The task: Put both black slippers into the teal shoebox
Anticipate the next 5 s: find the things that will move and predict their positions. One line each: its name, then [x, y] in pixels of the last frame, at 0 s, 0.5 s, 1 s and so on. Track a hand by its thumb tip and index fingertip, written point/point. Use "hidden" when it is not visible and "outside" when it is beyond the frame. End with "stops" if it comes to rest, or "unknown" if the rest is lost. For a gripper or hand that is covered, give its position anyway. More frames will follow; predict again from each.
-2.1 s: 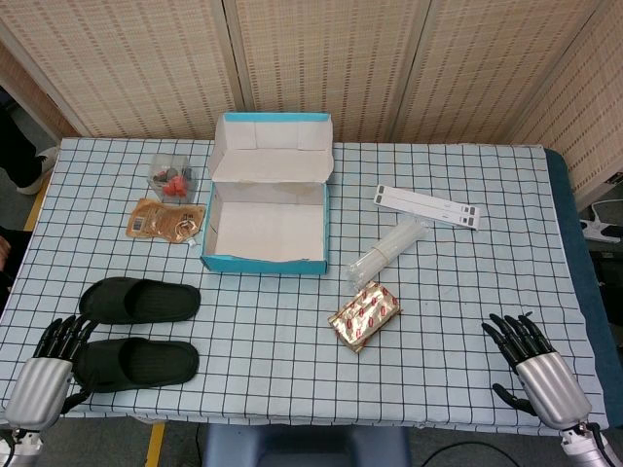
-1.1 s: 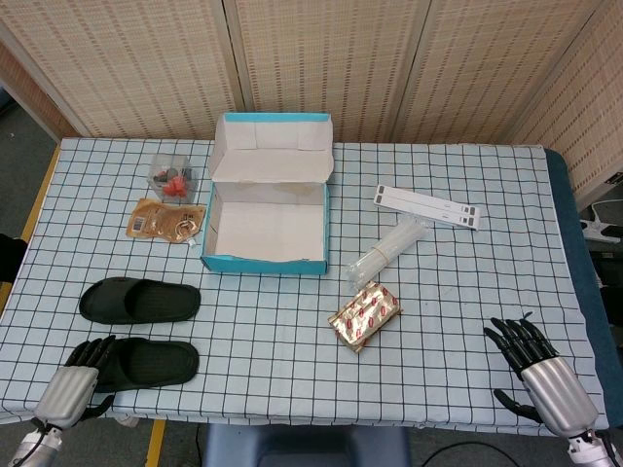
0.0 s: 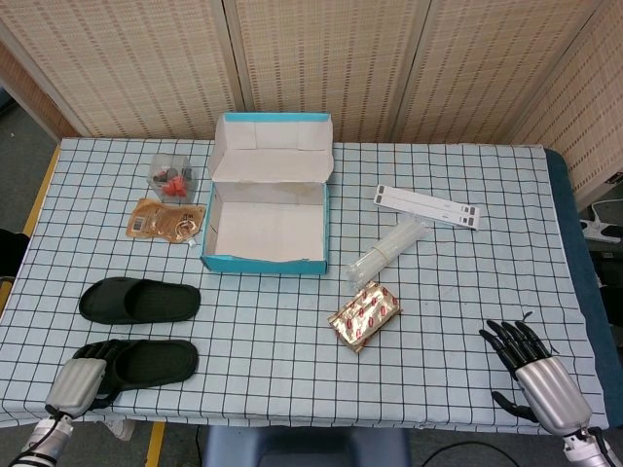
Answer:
black slipper: [133, 366] [134, 358] [158, 325] [193, 261] [235, 218] [274, 215] [274, 212] [270, 218] [268, 218] [266, 216] [262, 211]
left robot hand: [117, 391]/[131, 343] [111, 388]/[127, 335] [131, 343]/[149, 294] [169, 272]/[186, 228] [211, 228]/[225, 188] [250, 223]/[265, 186] [247, 220]/[265, 182] [245, 225]/[265, 189] [244, 225]/[264, 189] [242, 224]/[266, 183] [233, 216]/[257, 171]
right robot hand: [492, 393]/[480, 331] [492, 395]/[478, 333] [493, 392]/[481, 329] [497, 384]/[487, 321] [479, 364]/[466, 305] [416, 325]/[397, 273] [339, 273]/[317, 223] [316, 243]/[298, 181] [310, 241]/[293, 182] [305, 232]/[296, 201] [303, 227]/[294, 202]

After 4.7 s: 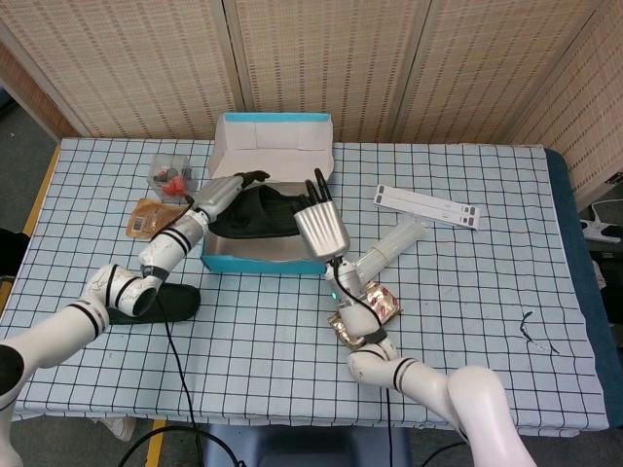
black slipper: [265, 212] [260, 210] [253, 212] [276, 214] [274, 214] [261, 215] [253, 213] [263, 227] [267, 237] stops
left robot hand: [240, 222]/[270, 176] [228, 212]/[249, 168] [217, 215]/[241, 172] [226, 200]/[236, 153] [221, 209]/[230, 162] [211, 225]/[223, 180] [206, 231]/[219, 186] [202, 235]/[215, 190] [201, 239]/[213, 193] [186, 265]/[199, 215] [153, 314]/[165, 261]
right robot hand: [304, 230]/[295, 203] [303, 225]/[294, 201] [304, 222]/[296, 200] [308, 222]/[300, 197] [306, 225]/[298, 198] [297, 230]/[291, 198] [296, 226]/[285, 182] [310, 223]/[299, 178] [330, 216]/[315, 169] [377, 254]/[356, 201] [444, 335]/[429, 279]

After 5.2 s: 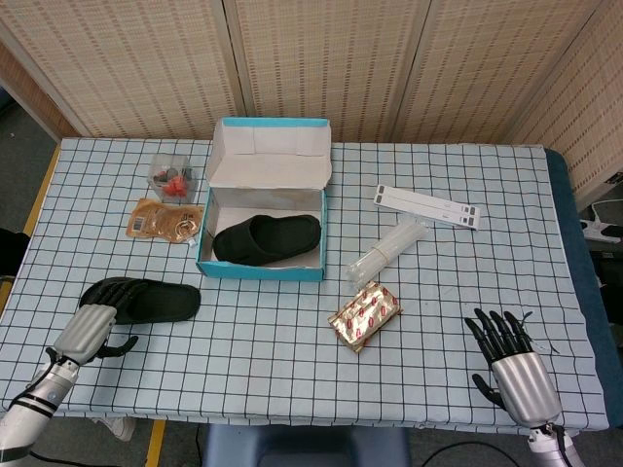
black slipper: [267, 239] [267, 239] [267, 239] [267, 239] [267, 239] [267, 239] [267, 239] [267, 239] [264, 256] [258, 258] [256, 270]
black slipper: [139, 301] [139, 301] [139, 301] [136, 301] [129, 288] [192, 234] [274, 221] [281, 218] [272, 236] [263, 234] [260, 239]
teal shoebox: [266, 200] [266, 200] [266, 200] [266, 200] [266, 200] [266, 200] [266, 200] [266, 200] [260, 207] [254, 209] [254, 221]
left robot hand: [136, 337]/[147, 284] [134, 335]/[139, 281] [141, 327]/[145, 278] [135, 323]/[142, 284] [128, 310]/[133, 270] [185, 261]/[195, 212] [255, 238]/[274, 197] [268, 233]/[283, 197] [261, 247]/[276, 224] [254, 244]/[267, 220] [253, 244]/[270, 216]
right robot hand: [474, 376]/[465, 318] [479, 380]/[476, 322] [474, 383]/[468, 324] [476, 386]/[469, 327] [477, 387]/[469, 328] [478, 385]/[469, 326] [480, 380]/[472, 322] [474, 387]/[463, 328] [472, 389]/[461, 330] [469, 393]/[457, 334] [466, 398]/[453, 339]

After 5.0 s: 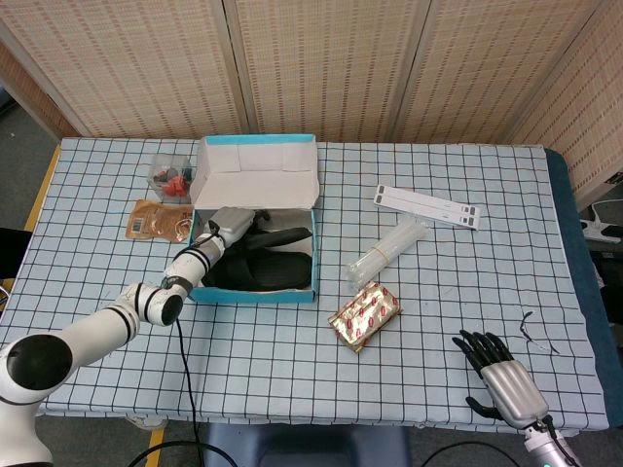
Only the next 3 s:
black slipper: [256, 270] [254, 264] [254, 264] [251, 267] [248, 271] [244, 276] [243, 280]
black slipper: [260, 239] [258, 233] [257, 235] [256, 239] [249, 243] [245, 247] [240, 251]
teal shoebox: [254, 221] [253, 216] [253, 216] [250, 217] [240, 221] [237, 224] [237, 229]
clear plastic box with red and grey items: [171, 178] [171, 178] [171, 178] [171, 178] [162, 176] stops
left robot hand: [253, 244]/[270, 216] [248, 239]/[263, 199] [245, 243]/[264, 216] [245, 253]/[262, 227] [246, 258]/[264, 232] [244, 262]/[263, 234] [237, 250]/[258, 200]

